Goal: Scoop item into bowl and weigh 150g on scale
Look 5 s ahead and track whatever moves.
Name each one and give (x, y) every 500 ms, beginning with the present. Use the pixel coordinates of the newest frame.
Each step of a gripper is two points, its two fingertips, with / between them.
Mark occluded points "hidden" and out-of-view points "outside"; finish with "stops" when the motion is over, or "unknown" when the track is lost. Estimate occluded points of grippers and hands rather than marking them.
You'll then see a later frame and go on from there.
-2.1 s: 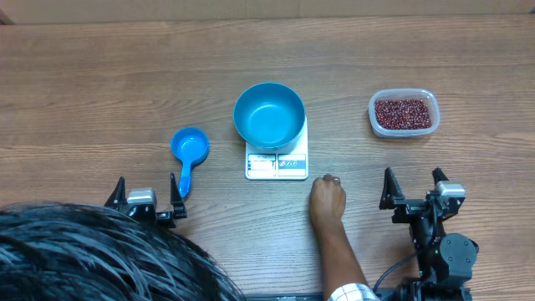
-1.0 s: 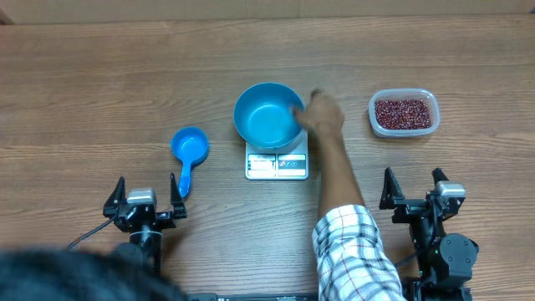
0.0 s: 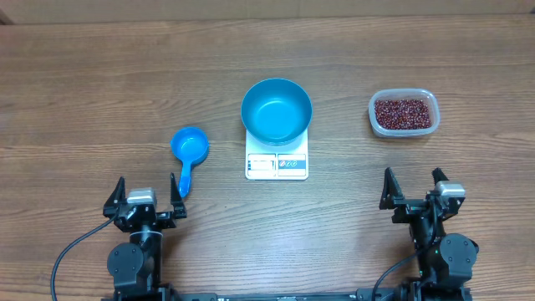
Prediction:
robot's left gripper: (126, 179)/(172, 176) (126, 179)/(172, 176) (126, 179)/(172, 176) (126, 179)/(172, 176) (126, 179)/(172, 176) (126, 179)/(172, 176) (126, 179)/(172, 176) (126, 179)/(172, 176) (126, 179)/(172, 175) (127, 186)/(173, 182) (115, 176)/(164, 172)

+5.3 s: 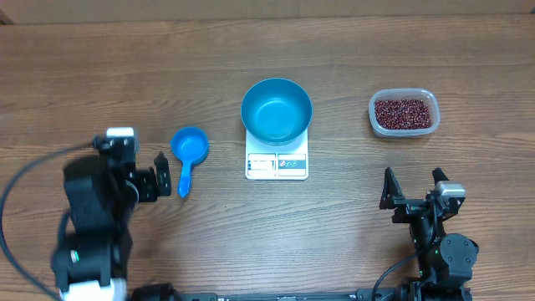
robot's left gripper: (112, 159)/(162, 157) (126, 150)/(170, 152) (138, 156)/(178, 158) (142, 154)/(181, 156) (144, 152)/(182, 152) (150, 151)/(188, 148) (152, 152)/(190, 148) (153, 151)/(190, 148) (153, 150)/(190, 146) (157, 158)/(193, 154) (167, 155)/(183, 154)

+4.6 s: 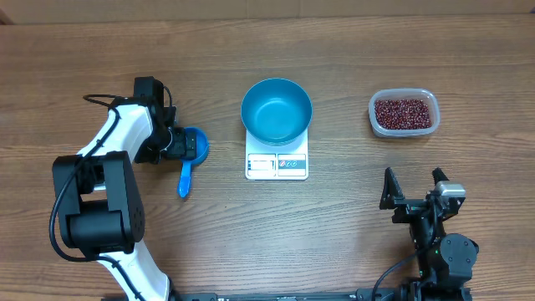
blue measuring scoop: (189, 154) (187, 154) (186, 154) (184, 147) (182, 129) (180, 110) (182, 107) (190, 106) (195, 107) (196, 105) (209, 98)
robot's left gripper: (157, 158)/(193, 154) (171, 154)/(179, 153) (175, 151)/(175, 151) (174, 151)/(175, 151) (165, 121)/(166, 121) (166, 113)/(166, 112) (167, 114)/(167, 114) (176, 112)/(176, 112) (178, 113)/(179, 113) (180, 112)/(180, 111) (195, 107)/(196, 107)
robot's right gripper: (390, 170)/(435, 170) (391, 170)/(435, 170) (390, 170)/(435, 170) (390, 170)/(435, 170) (390, 170)/(435, 170) (391, 170)/(435, 170) (390, 170)/(435, 170) (390, 169)/(435, 170) (391, 171)/(433, 172) (405, 163)/(452, 166) (376, 110)/(409, 110)

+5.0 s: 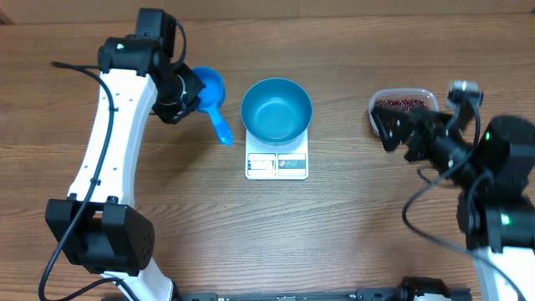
blue measuring scoop: (209, 98) (222, 98) (247, 97) (289, 97) (304, 93) (305, 94) (287, 88) (287, 80) (291, 80) (295, 81) (298, 82)
robot's left gripper: (195, 107)/(196, 107) (208, 106)/(208, 106) (233, 110)/(234, 109) (273, 109)/(273, 108) (290, 106)/(290, 105) (291, 106)/(292, 106) (274, 103)/(274, 102) (276, 100)/(276, 100) (286, 102)/(286, 101) (292, 106)/(292, 105) (293, 106)/(293, 106)
robot's right gripper: (376, 110)/(409, 110) (355, 95)/(366, 104) (333, 103)/(345, 111) (311, 112)/(329, 121) (301, 119)/(314, 125) (300, 118)/(311, 122) (301, 106)/(311, 109) (305, 92)/(314, 97) (310, 87)/(318, 92) (316, 82)/(320, 85) (317, 83)/(320, 85)

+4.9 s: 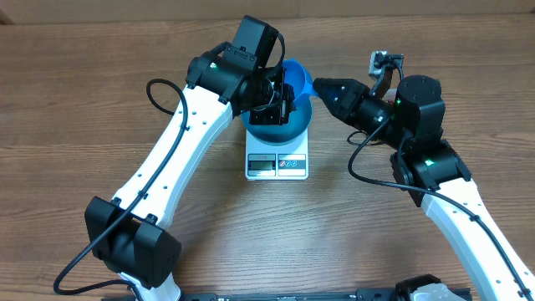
blue measuring scoop: (298, 82) (297, 82) (297, 81) (297, 80) (297, 80) (299, 79) (317, 73) (350, 77) (389, 82) (433, 87) (443, 94)
robot's left gripper: (293, 106)/(293, 106) (292, 106)/(292, 105) (292, 105)/(292, 105) (292, 105)/(292, 105) (291, 118)/(292, 93) (293, 120)/(298, 74) (275, 108)/(284, 60) (239, 96)/(262, 52) (222, 92)/(266, 75) (229, 96)/(273, 107) (232, 89)/(275, 101)
robot's right gripper: (317, 83)/(320, 85) (318, 86)/(320, 88) (318, 87)/(320, 88) (319, 86)/(319, 86) (319, 85)/(319, 85) (320, 84)/(320, 84) (343, 76)/(343, 76) (368, 81)/(368, 81) (413, 84)/(413, 84) (445, 90)/(445, 90) (446, 97)/(446, 97)

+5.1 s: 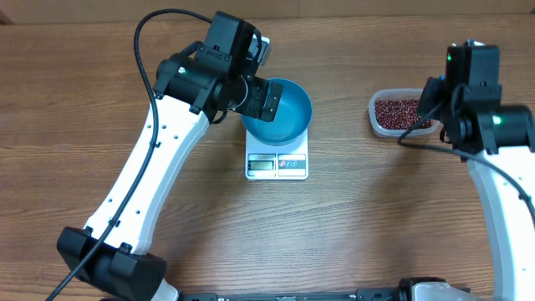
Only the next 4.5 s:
blue measuring scoop: (443, 96) hidden hidden (420, 110) (417, 113) (415, 113) (411, 113) (407, 114) stops
robot's right gripper: (446, 94)/(446, 94) (444, 91)/(444, 91) (424, 94)/(424, 94) (417, 99)/(417, 99) (415, 101)/(415, 101) (411, 104)/(411, 104) (407, 107)/(407, 107) (400, 108)/(400, 108) (397, 108)/(397, 108) (394, 109)/(394, 109)

